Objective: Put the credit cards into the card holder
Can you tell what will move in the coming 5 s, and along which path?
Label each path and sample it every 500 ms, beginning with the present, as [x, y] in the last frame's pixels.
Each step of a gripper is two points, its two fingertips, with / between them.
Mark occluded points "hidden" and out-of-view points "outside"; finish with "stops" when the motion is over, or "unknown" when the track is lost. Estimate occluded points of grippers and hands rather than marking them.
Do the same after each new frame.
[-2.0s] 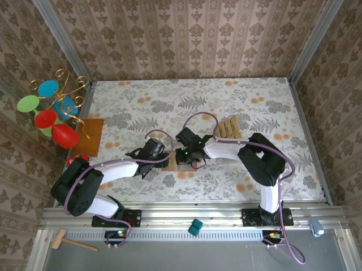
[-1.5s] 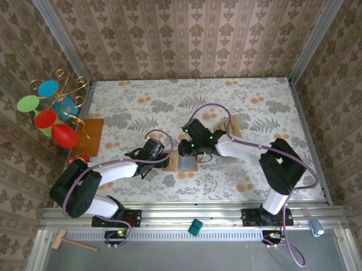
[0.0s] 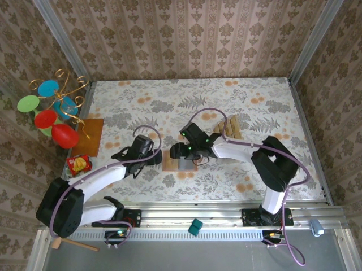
gold credit card: hidden hidden hidden hidden hidden hidden hidden hidden [206, 142] [182, 158] [183, 157]
robot's left gripper: [141, 155]/[157, 154] [135, 153]/[152, 151] [139, 156]/[155, 154] [150, 156]/[166, 156] [150, 156]/[166, 156] stops
robot's right gripper: [172, 155]/[183, 156] [163, 159]/[175, 159] [165, 152]/[176, 152] [200, 137]/[211, 138] [224, 146]/[231, 145] [225, 149]/[230, 148] [226, 148]/[227, 148] [225, 146]/[226, 146] [208, 142]/[208, 142] [182, 159]/[182, 159] [183, 156]/[184, 156]

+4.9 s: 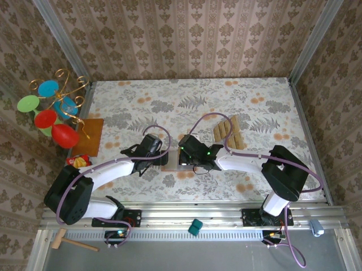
pink card holder with clear sleeves: [179, 161] [179, 160] [184, 159] stops
gold credit card: [183, 156] [187, 158] [193, 157] [194, 155] [194, 156] [194, 156] [196, 155] [191, 155] stops
robot's left gripper: [147, 154]/[164, 155] [147, 154]/[164, 155] [150, 152]/[167, 153] [158, 150]/[174, 154] [160, 152]/[175, 157] [158, 155]/[173, 160] stops
robot's right gripper: [183, 156]/[184, 156] [188, 159]/[189, 159] [195, 157]/[196, 157] [194, 154]/[194, 154] [195, 157]/[195, 157] [195, 157]/[196, 157] [197, 155]/[197, 155] [193, 155]/[193, 155] stops

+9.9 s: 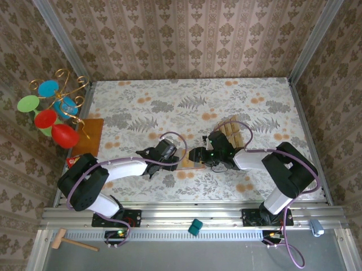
gold credit card: [188, 158] [188, 158] [188, 158] [187, 158] [184, 158] [184, 159] [184, 159] [183, 159] [181, 159] [178, 159] [176, 160]
robot's left gripper: [157, 155]/[173, 160] [157, 155]/[173, 160] [157, 155]/[173, 160] [157, 155]/[173, 160] [157, 155]/[173, 160] [151, 152]/[167, 154] [147, 159]/[164, 161] stops
robot's right gripper: [189, 157]/[197, 159] [195, 156]/[195, 156] [196, 157]/[196, 157] [194, 157]/[194, 157] [192, 157]/[192, 157] [195, 157]/[195, 157] [192, 156]/[193, 156] [191, 157]/[191, 157] [187, 157]/[187, 157] [182, 158]/[183, 158] [181, 158]/[181, 158]

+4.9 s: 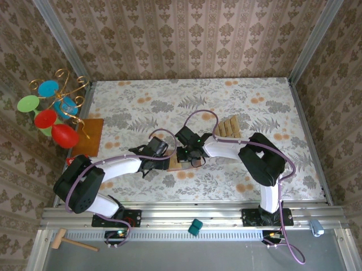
robot's left gripper: [149, 159]/[165, 161] [146, 156]/[162, 158] [144, 159]/[160, 160] [145, 159]/[161, 161] [145, 159]/[161, 161] [143, 155]/[163, 157] [153, 156]/[172, 161] [160, 155]/[179, 161] [163, 154]/[182, 160] [160, 154]/[179, 160] [159, 155]/[178, 160]
robot's right gripper: [181, 158]/[181, 158] [179, 153]/[180, 153] [183, 158]/[183, 158] [182, 160]/[182, 160] [182, 159]/[182, 159] [188, 151]/[197, 151] [191, 155]/[194, 155] [188, 155]/[191, 155] [187, 155]/[189, 155] [189, 149]/[191, 149] [189, 149]/[191, 149]

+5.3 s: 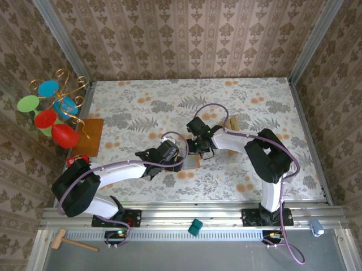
robot's left gripper: [159, 155]/[178, 160] [160, 155]/[179, 160] [162, 156]/[181, 161] [163, 157]/[181, 162] [163, 157]/[181, 162] [163, 157]/[181, 163] [163, 157]/[181, 163] [157, 154]/[176, 159] [137, 153]/[157, 154] stops
robot's right gripper: [189, 151]/[191, 151] [186, 153]/[188, 153] [186, 153]/[188, 153] [184, 152]/[190, 151] [188, 155]/[195, 155] [187, 154]/[193, 155] [186, 156]/[191, 156] [182, 155]/[192, 156] [166, 157]/[178, 156] [164, 161]/[176, 160] [163, 157]/[175, 157]

